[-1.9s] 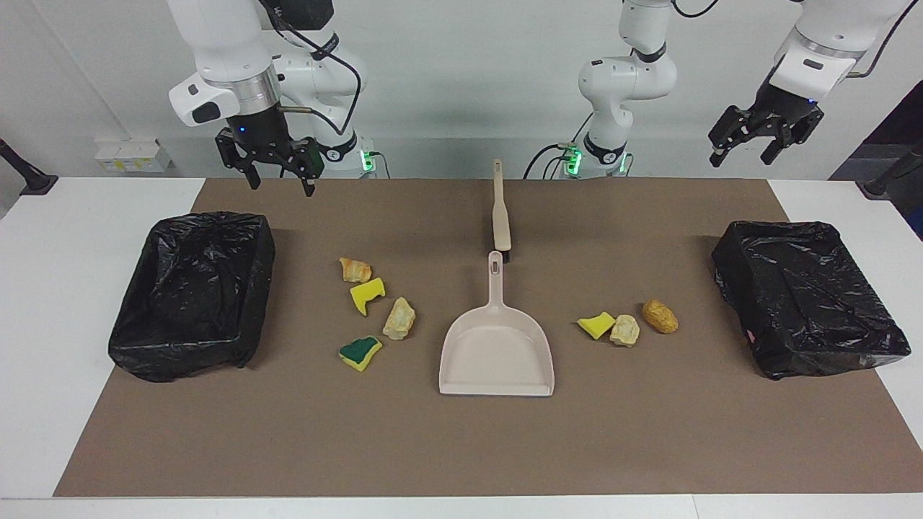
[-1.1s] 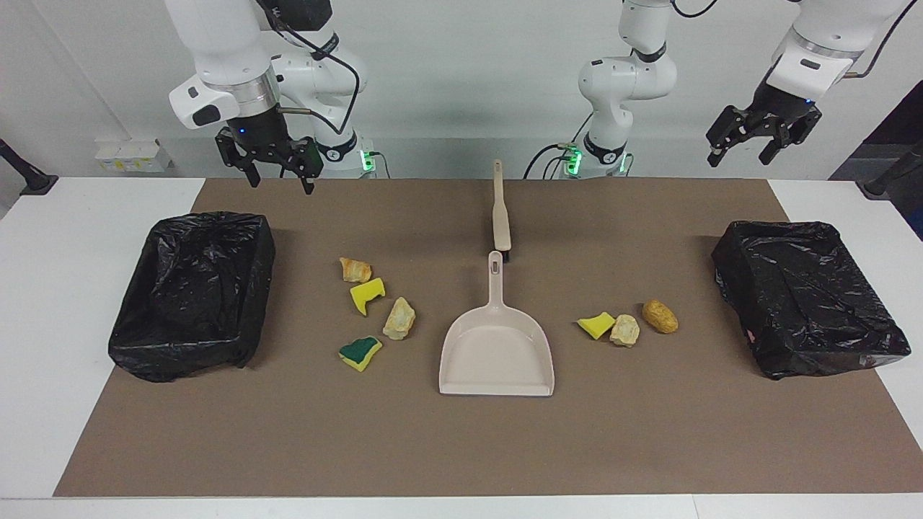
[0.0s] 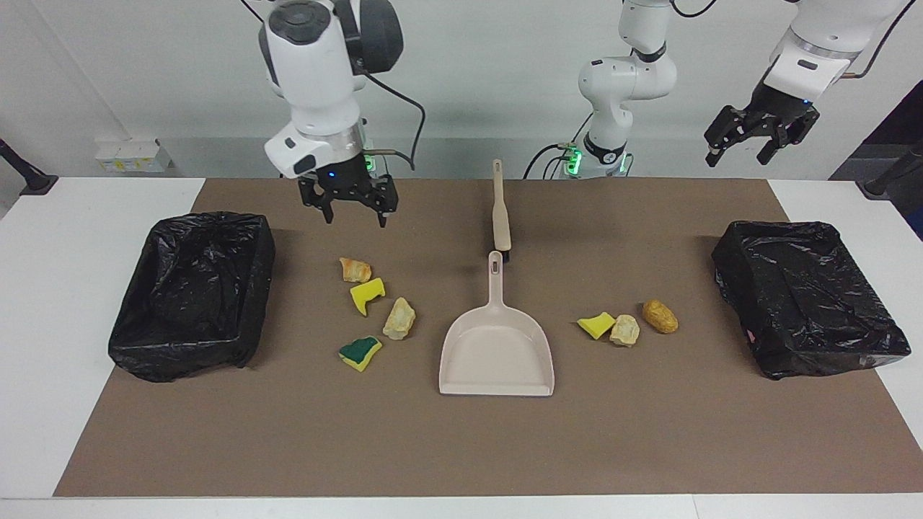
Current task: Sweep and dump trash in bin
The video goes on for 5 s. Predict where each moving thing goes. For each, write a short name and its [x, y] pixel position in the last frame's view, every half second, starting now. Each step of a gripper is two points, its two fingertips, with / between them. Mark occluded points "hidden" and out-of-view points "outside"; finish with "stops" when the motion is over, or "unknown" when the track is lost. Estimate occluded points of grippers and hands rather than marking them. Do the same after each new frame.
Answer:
beige dustpan: [496, 342] [496, 342] [496, 342] [496, 342] [490, 342] [489, 333] [496, 324] [479, 321] [472, 317] stops
robot's left gripper: [713, 163]/[761, 160] [712, 164]/[759, 161] [710, 164]/[757, 162] [709, 163]/[756, 160] [706, 164]/[753, 161] [645, 172]/[690, 172] [560, 173]/[600, 175] [521, 177]/[558, 180] [485, 194]/[519, 195] [482, 190]/[512, 191] [497, 189]/[506, 190]
robot's right gripper: [329, 220]/[378, 224] [441, 271]/[486, 276] [477, 296]/[518, 301] [482, 301]/[513, 305] [488, 302]/[502, 304] [470, 290]/[485, 289] [454, 289]/[466, 281] [428, 308]/[433, 297] [428, 318]/[427, 306] [435, 317]/[433, 305] [436, 317]/[435, 305]

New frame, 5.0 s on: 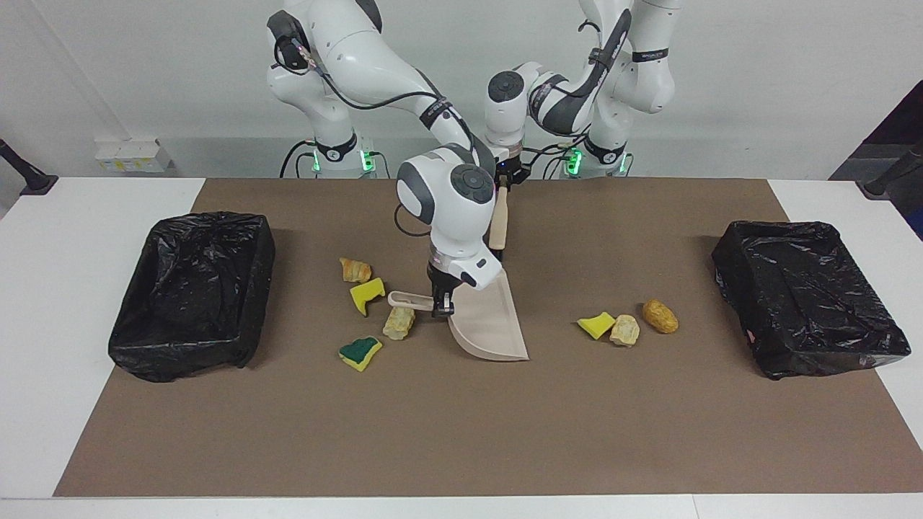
beige hand brush with black bristles: [499, 215] [564, 222] [665, 238] [724, 272] [714, 299] [648, 294] [582, 290] [553, 281] [584, 270] [573, 271] [540, 277]
brown potato: [659, 316] [659, 316] [659, 316] [659, 316] [657, 315] [625, 310] [559, 304] [527, 298] [533, 298] [528, 299] [518, 301]
yellow sponge wedge: [596, 324] [596, 324] [596, 324] [596, 324] [596, 324] [583, 326] [536, 332] [507, 335] [504, 334] [499, 335] [493, 338]
pale bread piece with golden crust: [625, 330] [625, 330] [625, 330] [625, 330] [625, 330] [612, 332] [567, 334] [536, 328] [528, 326] [520, 327] [512, 329]
robot's left gripper: [497, 189]/[506, 190] [534, 184]/[544, 185] [626, 193]/[636, 192] [730, 240]/[741, 237] [691, 270]/[702, 269] [637, 262]/[647, 261] [566, 259]/[576, 259] [521, 247]/[530, 247] [553, 235]/[562, 234] [562, 237]/[571, 236] [523, 247]/[533, 246]

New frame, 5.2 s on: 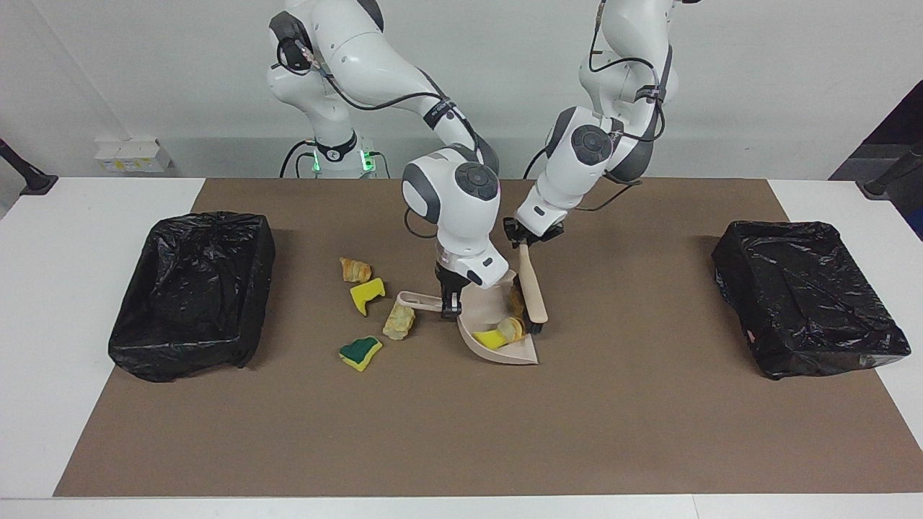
beige dustpan: [486, 314] [490, 316] [495, 319] [492, 326] [416, 309] [290, 286] [180, 266] [156, 271] [142, 274] [131, 263] [147, 253]
beige hand brush with black bristles: [529, 280] [530, 275] [531, 270] [553, 248] [527, 217] [506, 217] [503, 222] stops
brown potato: [515, 301] [511, 306] [506, 310] [505, 314] [433, 297] [307, 273] [197, 255] [192, 265] [204, 277] stops
yellow sponge wedge: [490, 339] [490, 337] [490, 336] [480, 342] [404, 329] [277, 305] [163, 282] [166, 287] [186, 296] [190, 303] [213, 309]
pale bread piece with golden crust: [509, 330] [511, 329] [512, 329] [508, 334] [433, 320] [305, 297] [192, 276] [191, 290] [207, 308] stops
robot's left gripper: [514, 247]/[524, 247] [506, 241]/[516, 242] [517, 236]/[526, 237] [536, 211]/[546, 211] [511, 185]/[521, 184] [489, 187]/[498, 186] [490, 195]/[499, 194] [484, 197]/[505, 195] [497, 211]/[530, 206] [565, 228]/[600, 222] [639, 226]/[679, 224]
robot's right gripper: [445, 317]/[445, 306] [449, 319]/[449, 308] [454, 322]/[453, 311] [445, 327]/[446, 315] [363, 314]/[366, 300] [233, 298]/[238, 284] [114, 264]/[120, 252] [102, 268]/[106, 256] [87, 270]/[90, 256] [74, 248]/[78, 234] [81, 228]/[86, 215]

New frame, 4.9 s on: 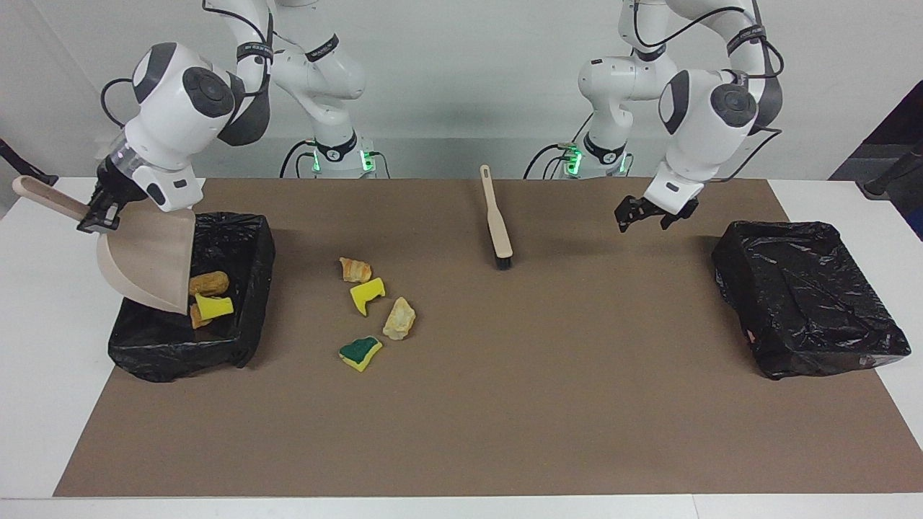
beige dustpan: [137, 249] [182, 264] [283, 292] [382, 334] [459, 357] [502, 363] [529, 354] [524, 359] [518, 363] stops
robot's left gripper: [623, 230]/[661, 227] [665, 197]/[709, 194] [693, 160]/[740, 157] stops
robot's right gripper: [83, 229]/[87, 215] [125, 240]/[133, 228] [229, 259]/[241, 250] [346, 295]/[361, 290] [440, 309]/[456, 308] [498, 323]/[512, 324] [518, 311]/[531, 312] [510, 317]/[524, 317] [494, 323]/[521, 323] [492, 277]/[535, 276] [473, 206]/[511, 204]

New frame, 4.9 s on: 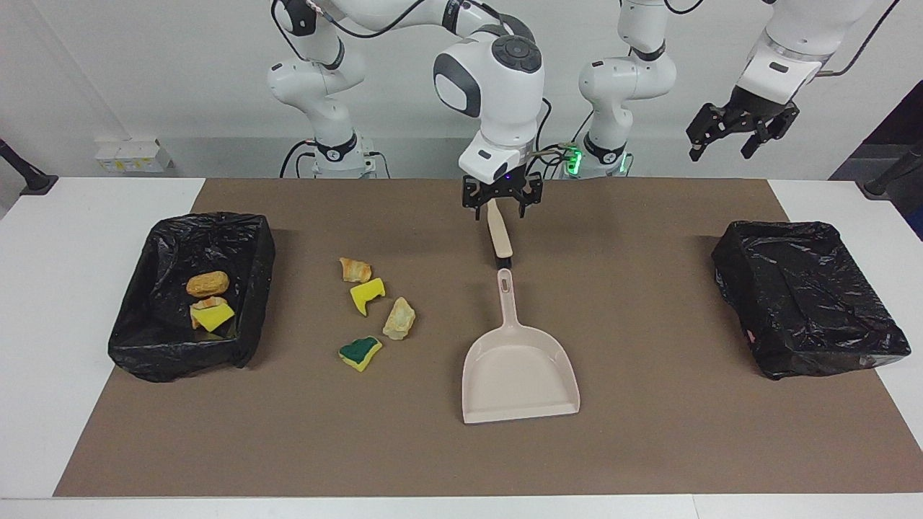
beige hand brush with black bristles: [498, 222] [498, 222] [498, 222] [501, 221] [501, 221] [471, 208] [431, 210] [341, 233] [333, 231] [348, 246] [365, 297]
golden croissant piece: [355, 270] [355, 270] [355, 270] [355, 270] [355, 270] [355, 270] [355, 270] [355, 270] [355, 270] [362, 270] [384, 308]
notched yellow sponge piece: [366, 294] [366, 294] [366, 294] [366, 294] [366, 294] [366, 294] [366, 294] [366, 294] [366, 294] [366, 294] [381, 331]
robot's left gripper: [696, 157]/[744, 154] [696, 157]/[744, 154] [696, 157]/[744, 154] [696, 157]/[744, 154] [696, 157]/[744, 154] [696, 157]/[744, 154] [696, 157]/[744, 154] [696, 157]/[744, 154] [642, 178]/[692, 182] [551, 262]/[596, 266] [488, 287]/[528, 286]
robot's right gripper: [478, 216]/[517, 214] [459, 191]/[492, 187] [474, 191]/[502, 185] [483, 195]/[493, 193] [484, 196]/[493, 194] [456, 178]/[467, 177] [416, 180]/[427, 181] [359, 193]/[368, 197] [351, 194]/[360, 199] [369, 219]/[377, 223] [386, 260]/[396, 264]

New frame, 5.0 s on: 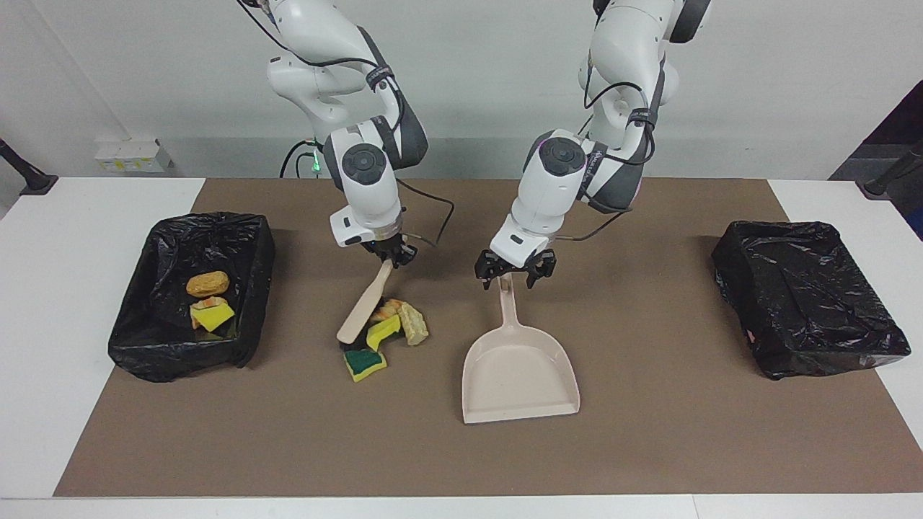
beige dustpan: [518, 363] [518, 363] [518, 363] [517, 364] [521, 371] [543, 344] [566, 309] [551, 302] [533, 301] stops
beige hand brush with black bristles: [366, 300] [359, 306] [357, 302] [347, 310] [324, 337] [338, 333] [356, 327] [373, 319] [387, 312] [438, 294] [482, 265]
golden croissant piece: [385, 310] [385, 314] [385, 314] [385, 314] [385, 314] [386, 314] [388, 314] [398, 308] [411, 301] [438, 279] [445, 274]
notched yellow sponge piece: [382, 333] [385, 337] [385, 337] [385, 337] [385, 337] [388, 337] [392, 336] [402, 331] [413, 325] [462, 307] [509, 287]
pale bread chunk: [412, 323] [415, 326] [415, 326] [415, 326] [415, 326] [417, 324] [418, 322] [426, 316] [434, 311] [474, 306] [498, 301]
green and yellow sponge piece: [363, 363] [363, 372] [363, 372] [363, 372] [363, 372] [374, 369] [387, 365] [399, 359] [410, 354] [460, 337] [509, 308]
robot's left gripper: [488, 287]/[527, 286] [484, 287]/[522, 286] [494, 296]/[519, 295] [494, 297]/[516, 296] [511, 302]/[524, 303] [585, 290]/[599, 295] [629, 256]/[640, 267] [598, 250]/[606, 260] [584, 257]/[592, 267] stops
robot's right gripper: [386, 262]/[396, 266] [367, 258]/[378, 262] [357, 252]/[368, 253] [333, 276]/[345, 275] [315, 294]/[327, 293] [314, 297]/[326, 295] [339, 286]/[350, 284] [370, 273]/[381, 272] [391, 265]/[402, 265] [438, 251]/[448, 251] [479, 223]/[490, 222]

